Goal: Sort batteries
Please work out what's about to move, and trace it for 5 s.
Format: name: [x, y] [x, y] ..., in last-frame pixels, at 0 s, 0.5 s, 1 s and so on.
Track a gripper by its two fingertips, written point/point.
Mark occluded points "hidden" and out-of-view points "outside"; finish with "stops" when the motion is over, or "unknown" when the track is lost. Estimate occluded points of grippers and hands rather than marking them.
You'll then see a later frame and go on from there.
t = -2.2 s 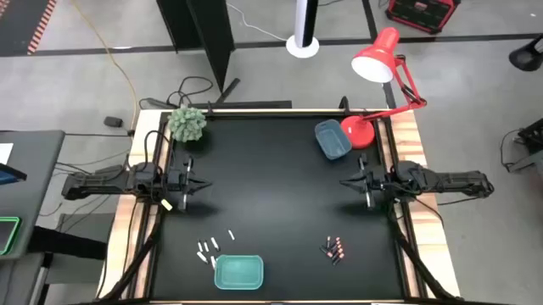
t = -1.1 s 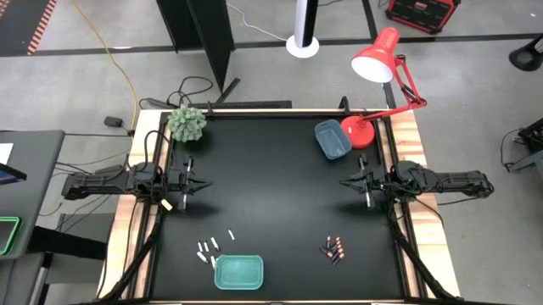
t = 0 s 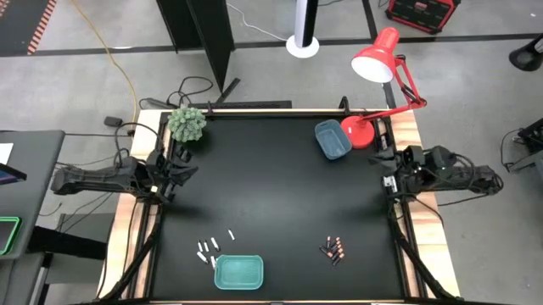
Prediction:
left gripper: [199, 169]/[198, 167] [217, 176]/[217, 173] [220, 183]/[221, 175] [221, 186]/[222, 176] stops
right gripper: [368, 158]/[368, 160] [325, 199]/[326, 201] [311, 232]/[317, 238] [314, 247]/[323, 254] [321, 249]/[329, 256] [323, 249]/[329, 255] [325, 247]/[327, 255] [326, 248]/[325, 254] [326, 249]/[324, 252] [312, 250]/[311, 253] [286, 228]/[287, 231]

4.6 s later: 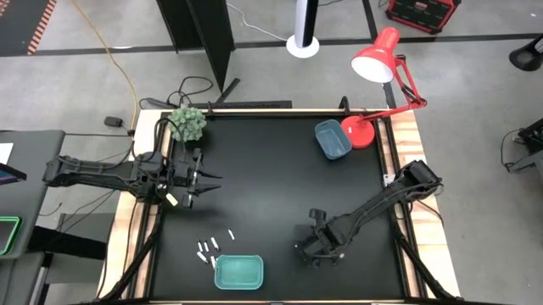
black and copper battery: hidden hidden [292, 177] [307, 165] [323, 153] hidden [337, 150] stops
right gripper: [309, 250]/[309, 253] [281, 222]/[282, 225] [293, 175]/[292, 179] [308, 163]/[308, 167] [322, 150]/[324, 156] [325, 152]/[328, 159] [328, 204]/[333, 211] [326, 237]/[334, 243] [325, 244]/[332, 249] [324, 242]/[332, 245] [324, 239]/[332, 242]

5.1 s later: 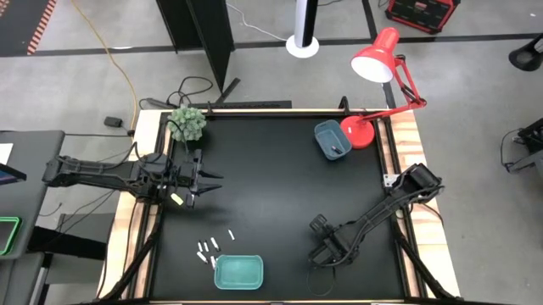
black and copper battery: hidden hidden hidden hidden hidden [323, 179] [324, 179] [325, 176] [327, 163] [326, 152] [327, 151]
right gripper: [324, 239]/[332, 241] [326, 239]/[330, 240] [319, 238]/[323, 239] [311, 237]/[315, 239] [317, 210]/[319, 213] [322, 183]/[323, 187] [324, 177]/[325, 181] [325, 174]/[325, 178] [327, 161]/[327, 165] [325, 150]/[327, 155] [327, 149]/[329, 154]

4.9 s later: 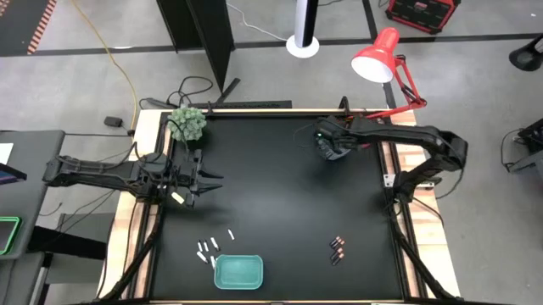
left gripper: [223, 186]/[224, 177] [223, 186]/[224, 177] [223, 186]/[224, 177] [223, 186]/[224, 177] [223, 186]/[224, 177] [223, 186]/[224, 177] [223, 186]/[224, 177] [223, 186]/[224, 177] [223, 186]/[224, 177] [223, 186]/[224, 177] [219, 198]/[221, 189]
right gripper: [327, 149]/[328, 153] [327, 148]/[330, 155] [326, 148]/[329, 156] [326, 172]/[330, 180] [333, 223]/[339, 229] [332, 245]/[340, 250] [331, 245]/[338, 250] [330, 242]/[338, 247] stops

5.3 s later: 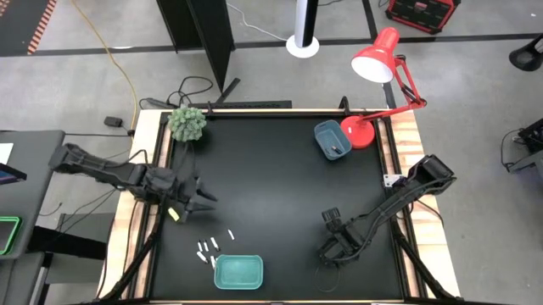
white battery: [231, 234] [231, 234] [231, 234] hidden hidden hidden [232, 234] [228, 238] [236, 229] [227, 261] [230, 269]
left gripper: [215, 209]/[217, 201] [224, 227]/[229, 219] [226, 238]/[234, 232] [226, 237]/[234, 232] [227, 236]/[234, 232] [229, 235]/[232, 232] [230, 234]/[233, 232] [227, 238]/[229, 236] [235, 230]/[237, 227] [226, 262]/[229, 259] [227, 270]/[231, 266]

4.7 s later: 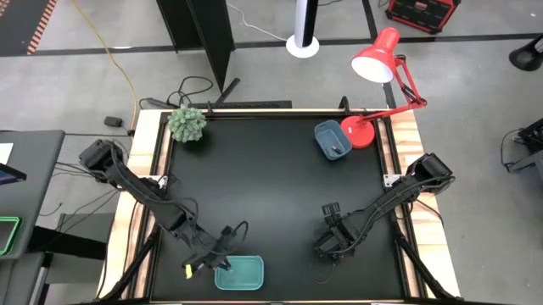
white battery: [228, 268] [232, 269] [229, 276] stops
left gripper: [227, 269]/[230, 266] [227, 270]/[232, 265] [220, 263]/[226, 257] [214, 258]/[221, 251] stops

